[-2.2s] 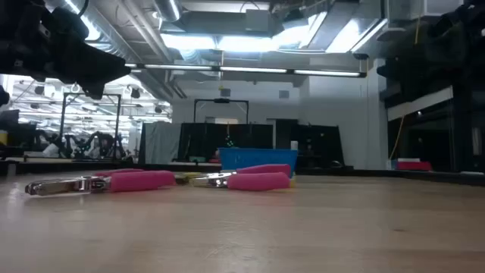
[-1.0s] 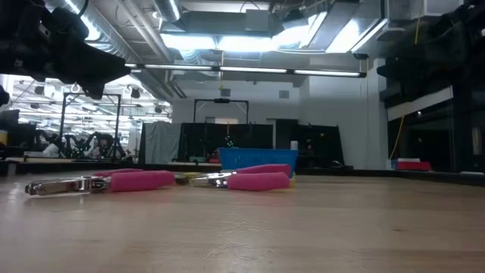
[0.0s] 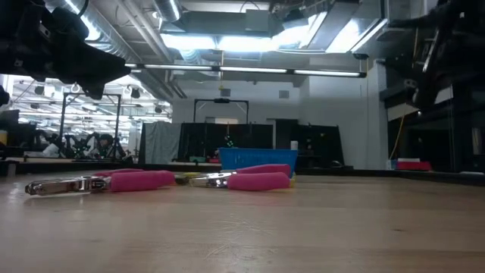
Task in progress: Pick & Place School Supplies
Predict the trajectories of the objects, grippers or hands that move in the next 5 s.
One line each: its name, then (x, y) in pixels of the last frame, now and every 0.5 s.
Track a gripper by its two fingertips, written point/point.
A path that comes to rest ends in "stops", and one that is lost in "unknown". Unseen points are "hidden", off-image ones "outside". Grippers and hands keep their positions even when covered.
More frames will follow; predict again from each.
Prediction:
yellow utility knife: (161, 179) (161, 179) (161, 179) (161, 179) (161, 179) (161, 179) (161, 179) (161, 179) (161, 178) (160, 176) (206, 120)
robot's left gripper: (132, 73)/(127, 66) (136, 57)/(133, 48) outside outside (144, 36)/(145, 27) (131, 95)/(125, 93) (135, 148)/(116, 152) (147, 169)/(133, 175) (141, 177)/(129, 182) (144, 174)/(138, 177) (201, 119)/(200, 118)
robot's right gripper: (385, 19)/(376, 54) outside/(385, 12) outside outside outside/(322, 22) outside/(309, 8) outside outside outside outside outside

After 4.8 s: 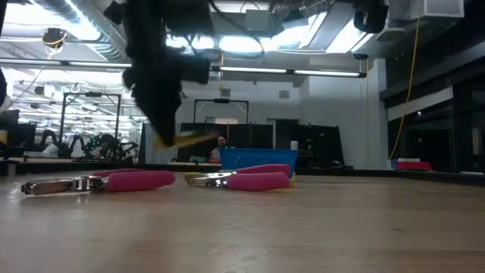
yellow utility knife: (186, 140) (236, 90) (251, 129) hidden hidden hidden hidden hidden hidden hidden hidden
robot's left gripper: (173, 144)/(171, 145) (227, 98)/(229, 97) (239, 134)/(240, 134) (245, 129)/(246, 129) (193, 145)/(193, 142) (179, 160)/(198, 160) (188, 162)/(209, 159) (197, 174)/(219, 170) (191, 179)/(212, 176) (189, 179)/(210, 177) (198, 172)/(215, 170)

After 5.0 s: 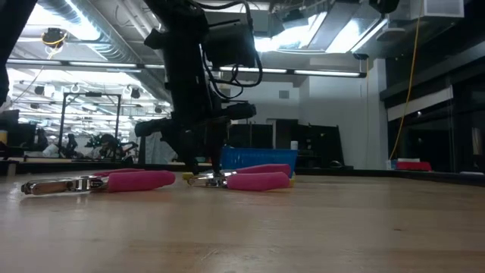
white eraser in sleeve: (202, 179) (202, 179) (202, 179) (202, 179) (202, 179) (202, 179) (200, 179) (200, 179) (193, 179) (182, 179) (180, 162)
robot's left gripper: (198, 172)/(215, 170) (203, 171)/(203, 171) (202, 162)/(217, 159) (188, 172)/(215, 169) (191, 182)/(219, 178) (185, 184)/(209, 182) (189, 185)/(212, 183) (186, 190)/(210, 189) (170, 191)/(193, 191) (158, 186)/(178, 189) (164, 169)/(182, 172)

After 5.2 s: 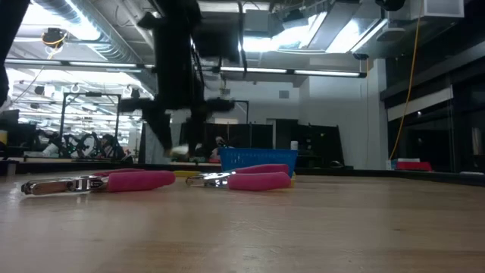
pink-handled hole punch: (242, 179) (242, 179) (242, 179) (242, 179) (242, 179) (242, 179) (242, 179) (242, 179) (242, 179) (239, 180) (230, 184)
white eraser in sleeve: (180, 151) (233, 124) (252, 147) (267, 160) stops
yellow and white stationery item: (234, 176) (234, 176) (234, 176) (234, 176) (234, 176) (234, 176) (234, 176) (234, 176) (235, 176) (244, 153) (255, 119)
robot's left gripper: (172, 152)/(190, 153) (229, 125)/(244, 119) (248, 139)/(263, 131) (251, 125)/(267, 113) (209, 117)/(235, 105) (217, 164)/(244, 155) (223, 172)/(248, 162) (223, 180)/(249, 171) (225, 182)/(246, 174) (234, 167)/(246, 162) (251, 113)/(260, 107)

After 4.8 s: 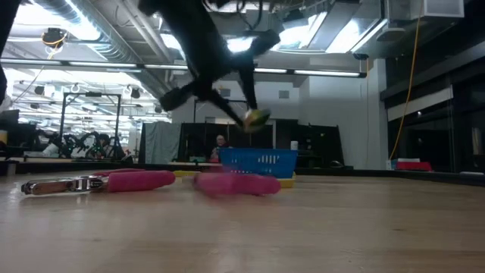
yellow and white stationery item: (256, 120) (253, 118) (242, 160) stops
flat yellow stationery item: (187, 174) (187, 174) (187, 174) (187, 174) (187, 174) (187, 174) (187, 174) (191, 162) (196, 143) hidden hidden
robot's left gripper: (244, 127)/(255, 120) (247, 119)/(257, 113) (230, 133)/(249, 125) (174, 138)/(187, 142) (172, 127)/(167, 124) (191, 151)/(183, 151) (186, 173)/(177, 174) (182, 174)/(181, 174) (218, 96)/(218, 93) outside outside

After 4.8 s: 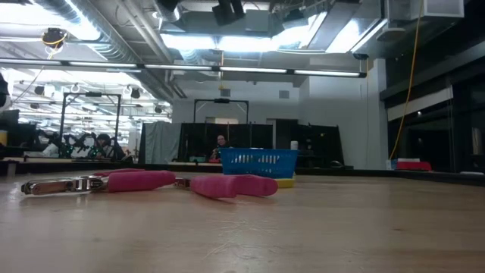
robot's left gripper: outside outside outside outside (246, 14)/outside (173, 100)/(170, 96) (173, 90)/(174, 85) (173, 84)/(175, 78) (173, 80)/(175, 72) (170, 77)/(172, 69) (165, 80)/(167, 73)
robot's right gripper: outside outside outside outside outside outside outside outside outside outside (407, 10)/(404, 31)

